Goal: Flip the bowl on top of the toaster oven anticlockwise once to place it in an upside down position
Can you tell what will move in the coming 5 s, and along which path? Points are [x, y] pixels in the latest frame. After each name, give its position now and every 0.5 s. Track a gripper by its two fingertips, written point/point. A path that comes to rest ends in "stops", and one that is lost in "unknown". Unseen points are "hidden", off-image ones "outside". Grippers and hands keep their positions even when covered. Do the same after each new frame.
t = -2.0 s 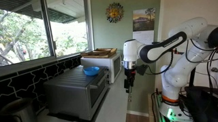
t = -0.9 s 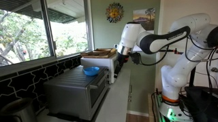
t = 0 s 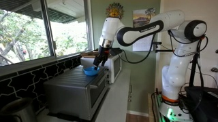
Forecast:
blue bowl: [91, 71] [91, 71] [91, 71] [91, 71] [91, 71] [90, 69] [91, 63] [90, 63] [86, 62] [85, 61] [87, 63]
gripper: [102, 66]/[96, 70] [101, 64]/[94, 67] [99, 65]/[92, 68] [99, 68]/[92, 70] [96, 70]/[94, 71] [94, 68]/[94, 69] [96, 60]/[95, 60] [93, 56]/[92, 57] [87, 54]/[87, 55] [83, 52]/[83, 53] [84, 56]/[84, 56]

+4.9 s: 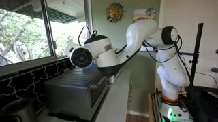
blue bowl: [86, 61] [87, 66] hidden hidden hidden hidden hidden hidden hidden [82, 74] [82, 74]
gripper: [83, 54]/[83, 54] [85, 59]/[85, 60] [85, 59]/[85, 60] [84, 60]/[84, 60] [84, 60]/[85, 64] [84, 60]/[86, 66] [85, 61]/[88, 72] [85, 61]/[87, 73] [87, 61]/[88, 72] [90, 60]/[89, 70] [93, 57]/[90, 66]

